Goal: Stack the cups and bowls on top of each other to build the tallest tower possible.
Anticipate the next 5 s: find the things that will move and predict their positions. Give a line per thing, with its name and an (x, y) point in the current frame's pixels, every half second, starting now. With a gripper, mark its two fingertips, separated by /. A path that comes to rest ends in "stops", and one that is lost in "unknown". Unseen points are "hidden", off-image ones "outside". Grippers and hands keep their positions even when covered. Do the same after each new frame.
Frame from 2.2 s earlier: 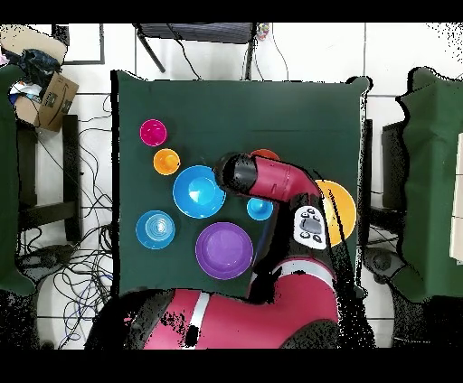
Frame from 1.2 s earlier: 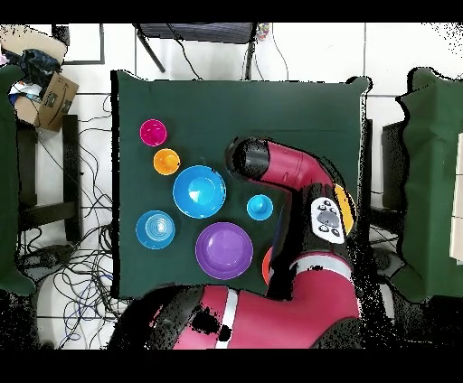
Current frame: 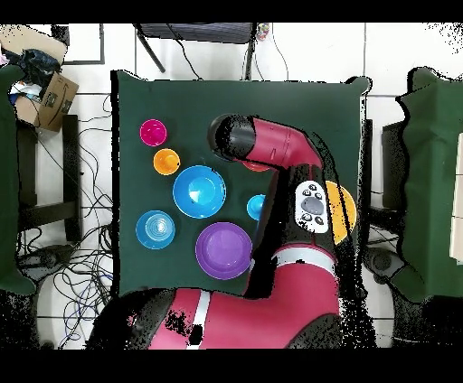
gripper: (241, 128)/(241, 128) (242, 127)/(242, 127) (252, 128)/(252, 128) (263, 133)/(263, 133) (263, 144)/(263, 144) (260, 147)/(260, 147) (257, 146)/(257, 146) (253, 146)/(253, 146) (246, 142)/(246, 142) (243, 139)/(243, 139) (245, 132)/(245, 132)

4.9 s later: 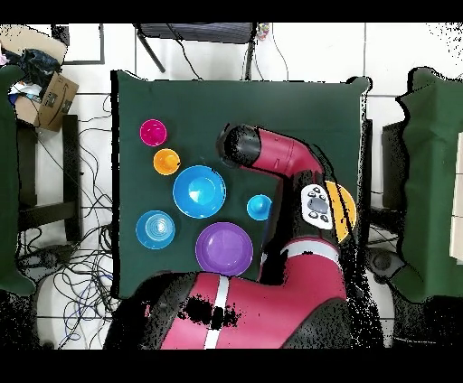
yellow cup: hidden (255, 134) (255, 133) (256, 131) (257, 128) (258, 124) (258, 124) (258, 124) (257, 124) (255, 125) (254, 127)
gripper: (245, 132)/(245, 132) (246, 127)/(246, 127) (246, 126)/(246, 126) (246, 125)/(246, 125) (247, 120)/(247, 120) (247, 116)/(247, 116) (246, 117)/(246, 117) (246, 118)/(246, 118) (244, 119)/(244, 119) (241, 122)/(241, 122) (241, 125)/(241, 125)

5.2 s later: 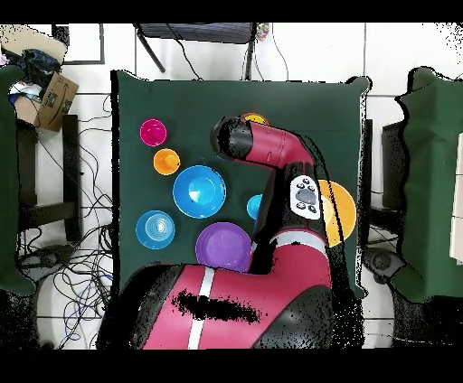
gripper: (241, 125)/(241, 125) (242, 125)/(242, 125) (235, 125)/(249, 128) (236, 128)/(250, 132) (236, 136)/(249, 140) (236, 136)/(250, 140) (244, 133)/(257, 138) (239, 142)/(253, 146) (230, 144)/(244, 148) (233, 158)/(248, 162) (235, 183)/(249, 186)

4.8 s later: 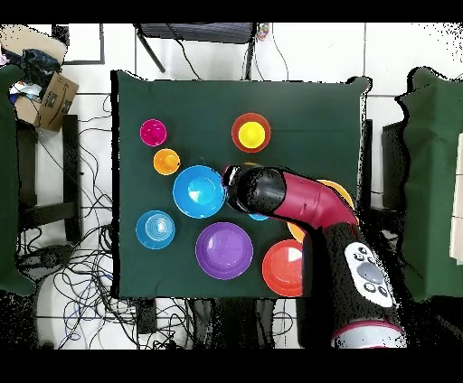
gripper: (237, 175)/(251, 179) (222, 188)/(237, 190) (201, 193)/(215, 192) (189, 195)/(204, 192) (185, 195)/(199, 192) (182, 192)/(197, 189) (183, 185)/(198, 181) (188, 182)/(203, 179) (215, 183)/(231, 183) (248, 191)/(262, 196) (270, 192)/(282, 199)

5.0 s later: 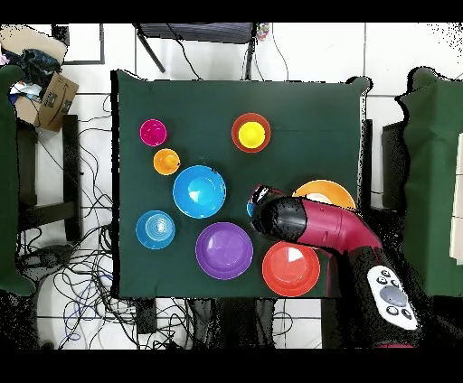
gripper: (266, 192)/(279, 199) (278, 194)/(290, 202) (284, 199)/(296, 207) (290, 197)/(301, 205) (294, 195)/(305, 203) (293, 196)/(304, 204) (293, 196)/(304, 204) (296, 192)/(307, 200) (300, 189)/(311, 197) stops

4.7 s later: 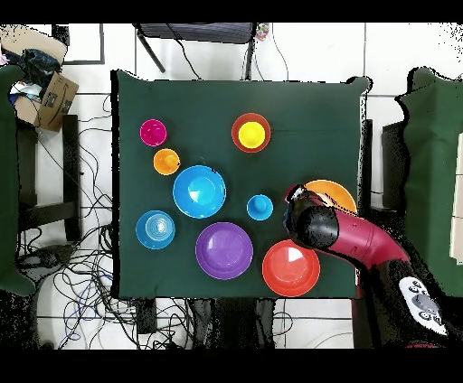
gripper: (300, 188)/(311, 196) (299, 188)/(311, 196) (295, 183)/(306, 191) (272, 174)/(284, 179) (240, 177)/(254, 178) (202, 189)/(216, 187) (189, 196)/(204, 191) (194, 194)/(209, 188) (202, 190)/(217, 184) (205, 191)/(220, 186) (212, 200)/(227, 196)

